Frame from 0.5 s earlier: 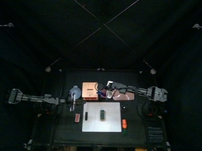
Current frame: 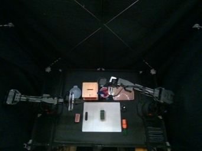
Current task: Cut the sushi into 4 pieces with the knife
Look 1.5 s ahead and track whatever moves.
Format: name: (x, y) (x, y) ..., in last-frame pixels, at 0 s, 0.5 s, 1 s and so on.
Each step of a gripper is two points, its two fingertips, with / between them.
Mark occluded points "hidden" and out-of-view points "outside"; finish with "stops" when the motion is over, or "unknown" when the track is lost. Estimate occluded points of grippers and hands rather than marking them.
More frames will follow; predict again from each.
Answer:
red knife: (104, 93) (105, 95) (100, 101) (97, 102)
left gripper: (84, 102)/(84, 101) (84, 102)/(84, 101) (87, 104)/(87, 97) (92, 106)/(92, 98)
right gripper: (106, 90)/(106, 92) (112, 93)/(112, 95) (112, 100)/(112, 102) (108, 101)/(108, 103)

